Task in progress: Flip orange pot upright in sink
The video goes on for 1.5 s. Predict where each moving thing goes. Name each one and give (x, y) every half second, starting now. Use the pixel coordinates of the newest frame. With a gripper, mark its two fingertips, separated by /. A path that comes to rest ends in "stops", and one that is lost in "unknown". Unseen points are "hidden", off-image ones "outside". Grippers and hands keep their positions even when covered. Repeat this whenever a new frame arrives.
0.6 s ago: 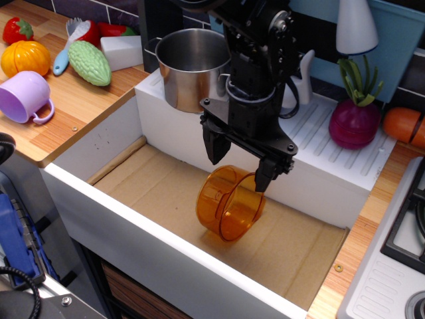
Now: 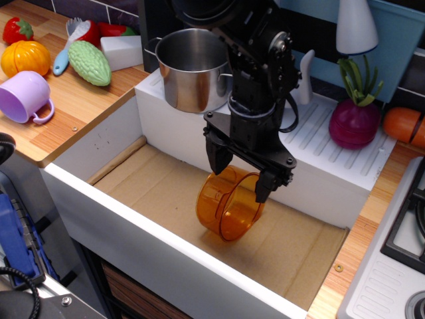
orange transparent pot: (230, 203) (234, 204) (252, 211) (246, 212)
black robot gripper: (217, 175)/(260, 202) (217, 180)/(253, 206) (211, 192)/(230, 207) (199, 197)/(205, 202)

